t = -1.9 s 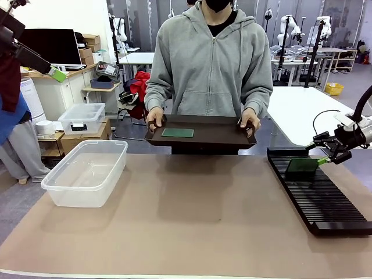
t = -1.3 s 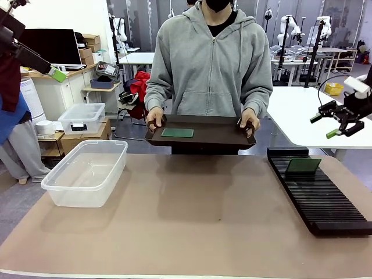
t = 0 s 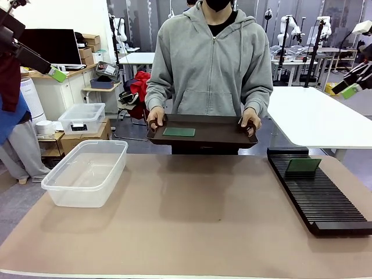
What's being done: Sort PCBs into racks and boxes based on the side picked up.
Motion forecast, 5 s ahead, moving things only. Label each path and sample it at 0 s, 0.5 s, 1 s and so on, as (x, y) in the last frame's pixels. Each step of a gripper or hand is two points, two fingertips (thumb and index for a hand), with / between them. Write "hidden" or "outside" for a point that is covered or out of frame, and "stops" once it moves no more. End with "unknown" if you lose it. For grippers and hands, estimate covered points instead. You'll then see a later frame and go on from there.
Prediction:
green circuit board: (179, 132) (180, 133) (180, 133) (180, 134) (181, 133) (181, 133) (182, 132) (185, 131) (188, 128) (188, 124) (198, 109)
dark brown tray: (202, 131) (203, 132) (203, 133) (204, 133) (205, 133) (205, 133) (206, 132) (209, 131) (210, 128) (209, 128) (207, 128)
hand on the left: (160, 125)/(154, 130) (162, 126)/(155, 130) (161, 126)/(155, 131) (161, 127)/(155, 131) (162, 126)/(156, 131) (162, 126)/(156, 131) (163, 125)/(157, 130) (167, 123)/(160, 128) (168, 121)/(162, 126) (167, 121)/(161, 125) (164, 121)/(158, 125)
hand on the right: (243, 126)/(251, 133) (244, 126)/(252, 134) (244, 127)/(252, 135) (244, 127)/(252, 135) (244, 127)/(253, 135) (245, 127)/(253, 134) (245, 125)/(256, 133) (238, 118)/(253, 126) (195, 123)/(190, 127) (192, 120)/(188, 125) (196, 100)/(197, 106)
robot's right gripper: (332, 93)/(341, 96) (338, 92)/(347, 96) (350, 86)/(359, 91) (370, 81)/outside outside outside stops

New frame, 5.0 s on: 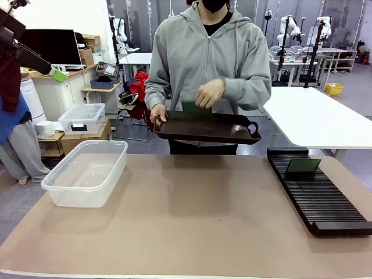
green circuit board: (198, 109) (242, 70) (265, 95) (274, 93) (282, 92) (283, 91) (281, 93) (281, 94) (281, 96) (281, 97) (282, 100)
dark brown tray: (207, 128) (189, 133) (183, 133) (186, 134) (190, 134) (193, 134) (193, 134) stops
hand on the left: (164, 121)/(158, 125) (151, 122)/(144, 126) (142, 123)/(136, 127) (146, 123)/(139, 127) (152, 124)/(144, 127) (154, 123)/(147, 127) stops
hand on the right: (196, 100)/(197, 106) (252, 63)/(239, 74) (259, 89)/(256, 98) (266, 87)/(266, 98) (274, 87)/(274, 98) (275, 86)/(275, 97) (273, 89)/(273, 99) (272, 90)/(272, 100) (272, 91)/(272, 101) (272, 92)/(271, 103) (274, 95)/(270, 105)
robot's right gripper: outside outside outside outside outside outside (366, 93)/outside (349, 95)/(362, 78) (343, 102)/(350, 80) (329, 103)/(332, 79) (303, 105)/(307, 80)

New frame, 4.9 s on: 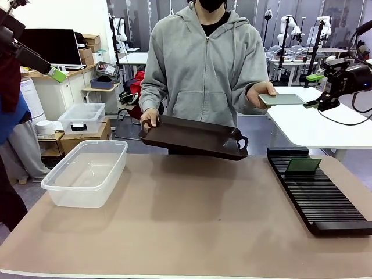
hand on the right: (274, 94)/(270, 105) (274, 96)/(271, 106) (275, 96)/(271, 106) (274, 95)/(270, 105) (275, 94)/(271, 104) (275, 92)/(271, 103) (275, 90)/(271, 102) (276, 89)/(271, 101) (276, 88)/(271, 101) (275, 86)/(275, 104) (260, 103)/(263, 119)
robot's right gripper: (307, 105)/(309, 80) (294, 109)/(301, 85) (289, 106)/(297, 82) (284, 105)/(292, 81) (285, 96)/(286, 92) (284, 97)/(286, 90) (285, 95)/(285, 94) stops

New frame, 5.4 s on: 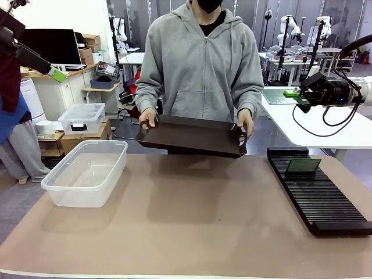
green circuit board: (285, 96) (311, 108) (334, 119) (340, 126) (336, 136) (330, 148) (326, 154) (325, 158) (321, 169) (320, 175) (320, 181)
dark brown tray: (191, 136) (196, 138) (201, 139) stops
hand on the left: (153, 126)/(145, 129) (158, 127)/(151, 131) (162, 129)/(155, 133) (162, 130)/(155, 135) (161, 131)/(154, 136) stops
hand on the right: (239, 126)/(245, 138) (242, 130)/(248, 142) (244, 132)/(251, 144) (246, 129)/(252, 141) (246, 129)/(251, 139) (245, 128)/(251, 139) stops
robot's right gripper: (286, 95)/(286, 95) (305, 99)/(305, 99) (337, 116)/(338, 116) (343, 120)/(343, 120) (337, 127)/(337, 127) (334, 146)/(334, 147) (327, 152)/(327, 153) (327, 154)/(328, 155) (323, 167)/(323, 168) (321, 176)/(321, 176) (322, 182)/(322, 182)

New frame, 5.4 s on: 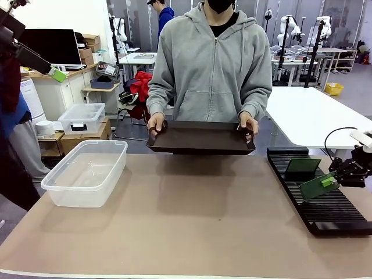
robot's right gripper: (322, 183)/(322, 184) (320, 184)/(321, 185) (320, 184)/(320, 185) (319, 185)/(323, 189) (318, 180)/(329, 192) (325, 171)/(338, 187) (334, 166)/(349, 182) (333, 169)/(349, 185) (341, 151)/(354, 166) (353, 121)/(367, 135) (364, 99)/outside

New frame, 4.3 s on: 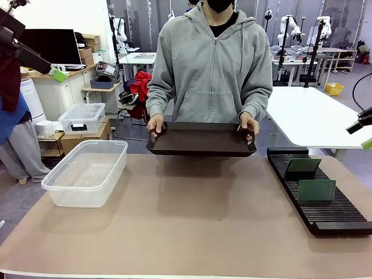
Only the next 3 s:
robot's right gripper: (348, 134)/(362, 148) (361, 106)/outside (361, 90)/(371, 101) (359, 88)/(368, 99) (360, 89)/(368, 99) (365, 91)/(368, 98) outside

